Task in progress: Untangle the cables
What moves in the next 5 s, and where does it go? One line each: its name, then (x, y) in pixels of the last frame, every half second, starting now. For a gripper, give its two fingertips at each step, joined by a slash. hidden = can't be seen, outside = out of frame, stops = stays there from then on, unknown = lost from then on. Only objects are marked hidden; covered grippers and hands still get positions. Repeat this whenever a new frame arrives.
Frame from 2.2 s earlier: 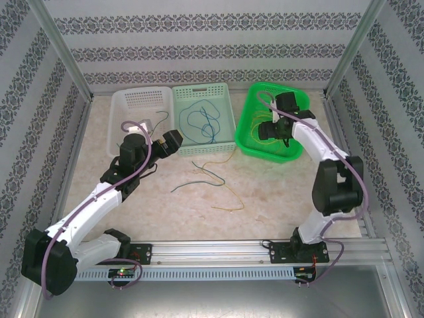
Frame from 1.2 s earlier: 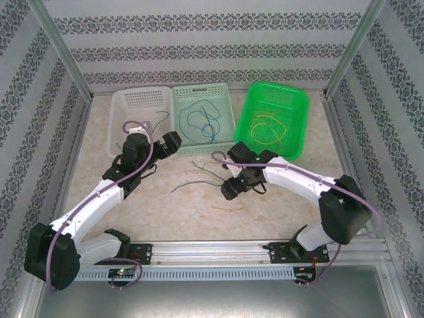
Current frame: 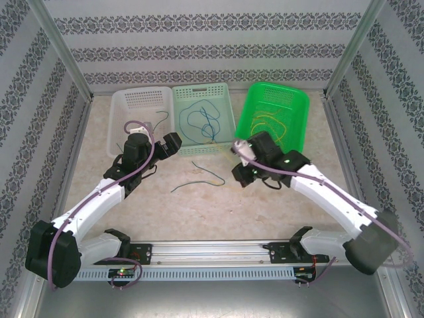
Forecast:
yellow cable: (223, 155) (251, 137) (270, 125) (267, 128) stops
dark green cable: (201, 178) (201, 178) (201, 178) (201, 178) (201, 178) (201, 178) (203, 179) (208, 178) (210, 175) (209, 174) (209, 167)
robot's left gripper: (160, 145)/(178, 137) (160, 145)/(178, 137) (158, 147)/(176, 140) (161, 151)/(181, 146) (194, 162)/(210, 172) (198, 176)/(209, 190) (203, 184)/(206, 189) (212, 183)/(212, 184) (211, 186)/(212, 187) (207, 185)/(207, 186) (208, 185)/(208, 186)
robot's right gripper: (234, 174)/(235, 174) (265, 126)/(266, 126) (274, 126)/(274, 126) (265, 133)/(276, 136) (268, 131)/(283, 136) (266, 141)/(281, 147) (267, 140)/(282, 146) (242, 150)/(254, 154) (218, 168)/(227, 171) (216, 175)/(223, 177) (215, 175)/(222, 177)

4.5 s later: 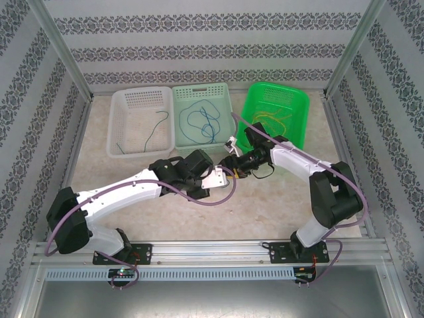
dark green cable: (209, 175) (209, 167) (209, 160) (214, 154) (222, 150) (227, 145) (188, 131) (156, 124) (146, 125) stops
robot's left gripper: (207, 186)/(207, 187) (207, 185)/(208, 186) (209, 184)/(209, 184) (215, 171)/(215, 171) (224, 166)/(225, 166) (230, 166)/(231, 166) (196, 137)/(196, 138) (165, 118)/(166, 118) (144, 125)/(157, 124) (132, 132)/(154, 129) (121, 149)/(144, 145)
robot's right gripper: (215, 175)/(223, 177) (216, 175)/(222, 177) (218, 171)/(219, 171) (225, 150)/(226, 150) (235, 137)/(236, 137) (238, 131)/(239, 131) (234, 125)/(252, 128) (244, 136)/(262, 141) (256, 142)/(275, 148) (277, 152)/(303, 155) (287, 150)/(311, 154)

